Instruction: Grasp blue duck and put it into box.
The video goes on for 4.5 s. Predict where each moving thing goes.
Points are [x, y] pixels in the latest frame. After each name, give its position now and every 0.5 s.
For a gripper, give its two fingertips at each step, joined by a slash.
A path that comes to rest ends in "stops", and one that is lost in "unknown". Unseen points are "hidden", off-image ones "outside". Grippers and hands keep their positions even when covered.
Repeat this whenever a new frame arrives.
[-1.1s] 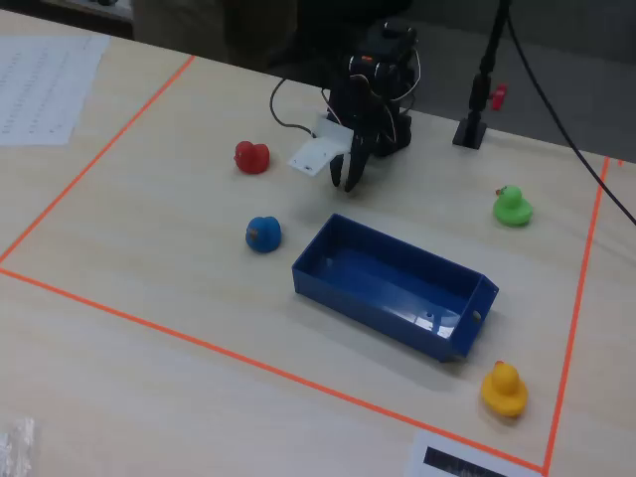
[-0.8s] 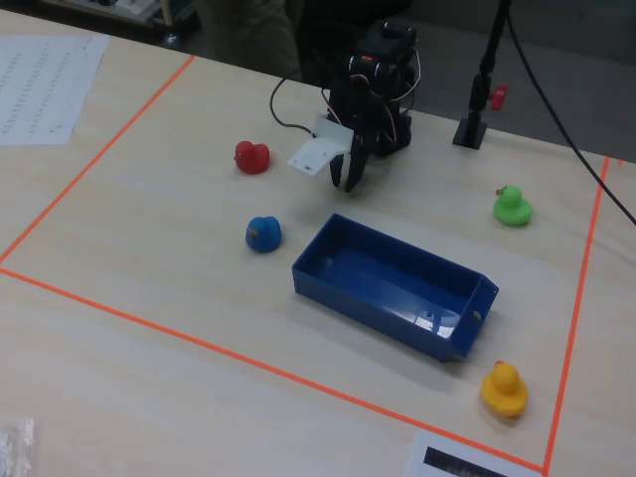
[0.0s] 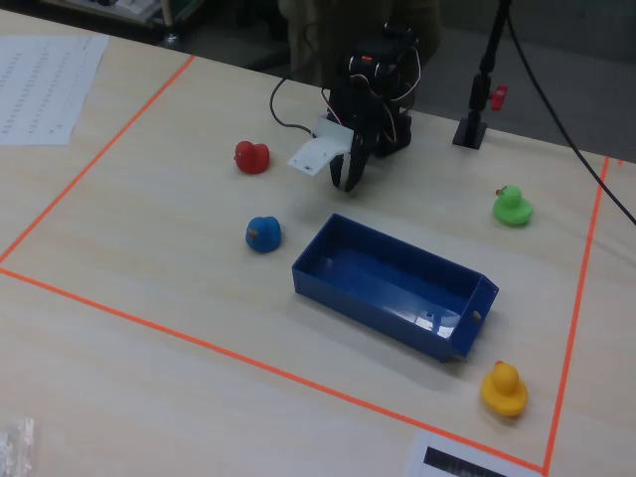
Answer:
blue rubber duck: [263, 235] [263, 235] [263, 235] [263, 235] [263, 235] [301, 232] [347, 229] [394, 226] [413, 270] [420, 304]
gripper: [339, 189]/[344, 191] [338, 188]/[343, 191] [320, 183]/[331, 189] [253, 203]/[289, 227] [244, 216]/[277, 241] [250, 229]/[274, 249] [239, 220]/[242, 224] [388, 219]/[394, 222] [376, 234]/[409, 257] [308, 165]/[308, 165]

